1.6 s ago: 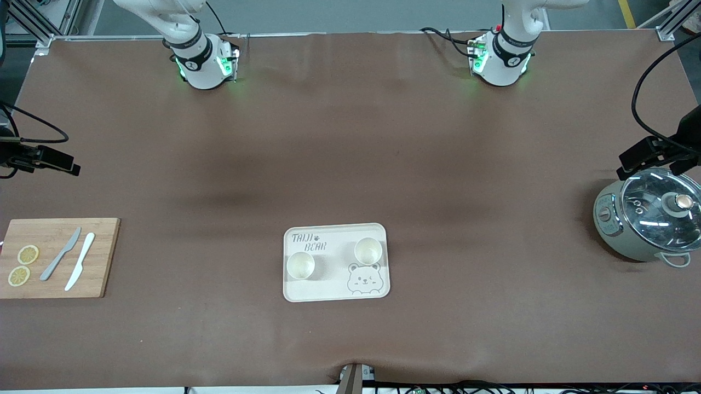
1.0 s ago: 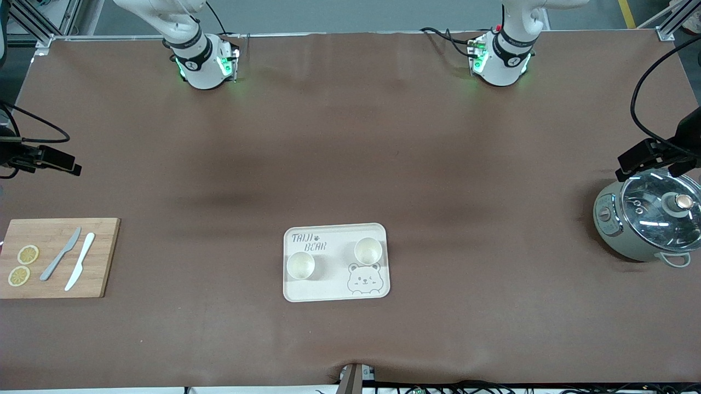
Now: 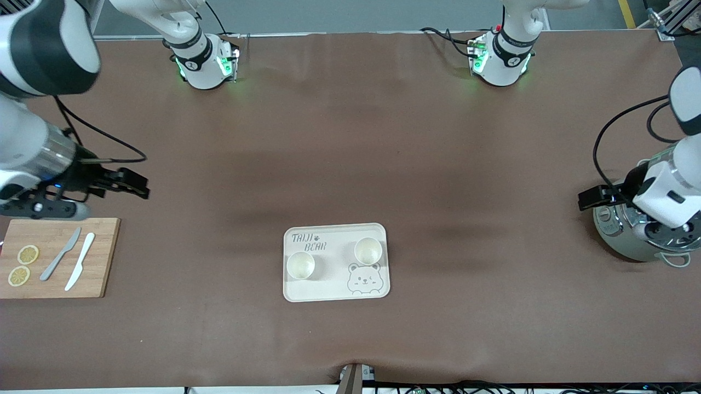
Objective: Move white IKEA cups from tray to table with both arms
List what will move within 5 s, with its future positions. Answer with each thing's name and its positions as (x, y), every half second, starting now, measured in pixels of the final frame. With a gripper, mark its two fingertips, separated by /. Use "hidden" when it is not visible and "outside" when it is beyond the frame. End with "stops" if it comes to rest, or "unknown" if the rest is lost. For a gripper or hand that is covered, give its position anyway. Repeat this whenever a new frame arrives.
white cup: (300, 265) (300, 265) (300, 265) (300, 265) (300, 265) (300, 265) (300, 265) (300, 265) (302, 264) (302, 263) (288, 257)
white cup: (368, 251) (368, 251) (368, 251) (368, 251) (368, 251) (368, 251) (368, 251) (368, 251) (368, 251) (372, 253) (382, 260)
robot's left gripper: (582, 207)/(625, 203) (555, 226)/(594, 224) (514, 247)/(550, 241) (471, 262)/(503, 250) (432, 268)/(460, 253) (398, 265)/(425, 250) (375, 258)/(402, 245) (367, 252)/(394, 241) (370, 251)/(389, 243) (382, 251)/(383, 251) (387, 256)/(388, 255)
robot's right gripper: (106, 193)/(146, 194) (163, 219)/(200, 220) (215, 240)/(249, 242) (243, 251)/(275, 254) (263, 258)/(293, 260) (271, 262)/(300, 264) (279, 263)/(308, 265) (286, 266)/(302, 266) (294, 267)/(295, 267) (294, 267)/(295, 267) (285, 258)/(286, 258)

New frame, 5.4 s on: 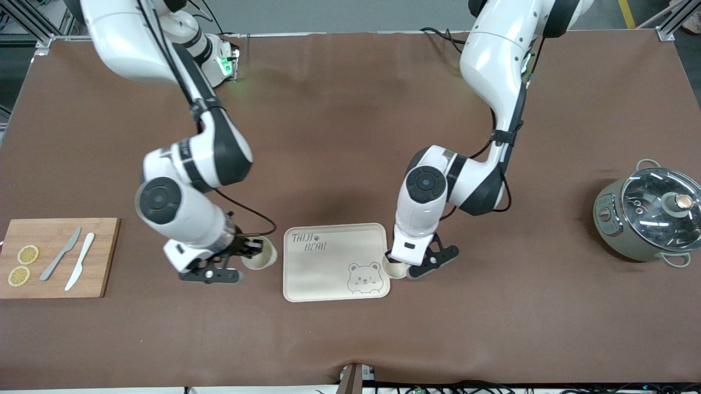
white cup: (260, 253) (209, 251) (165, 251) (140, 253) (157, 266) (168, 274) (173, 276) (179, 278) stops
white cup: (396, 265) (423, 272) (456, 278) (485, 281) (518, 281) (534, 279) stops
robot's left gripper: (406, 260)/(407, 260) (433, 267)/(434, 267) (466, 275)/(466, 274) (496, 277)/(497, 277) (534, 278)/(535, 278) (549, 278)/(550, 278) (544, 275)/(545, 275) (537, 276)/(549, 272) (535, 281)/(566, 274) (557, 282)/(591, 275) (579, 250)/(617, 245)
robot's right gripper: (247, 254)/(248, 254) (198, 253)/(200, 252) (152, 256)/(153, 256) (128, 259)/(130, 258) (145, 272)/(147, 271) (165, 280)/(166, 280) (168, 282)/(169, 282) (170, 283)/(171, 283) (164, 285)/(176, 281) (152, 286)/(180, 276) (134, 271)/(164, 263)

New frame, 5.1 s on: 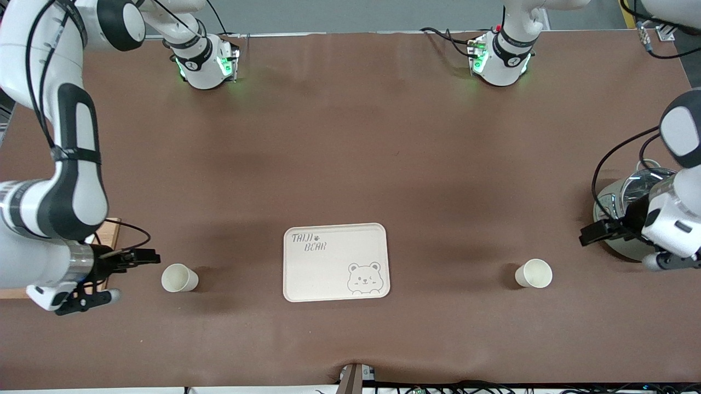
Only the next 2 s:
robot's left gripper: (582, 243)/(621, 238) (604, 207)/(647, 204) (612, 193)/(656, 190) (628, 186)/(677, 185) (629, 166)/(680, 166)
robot's right gripper: (128, 269)/(159, 260) (65, 213)/(105, 206) (18, 163)/(64, 160) (39, 162)/(81, 160) (39, 161)/(81, 159)

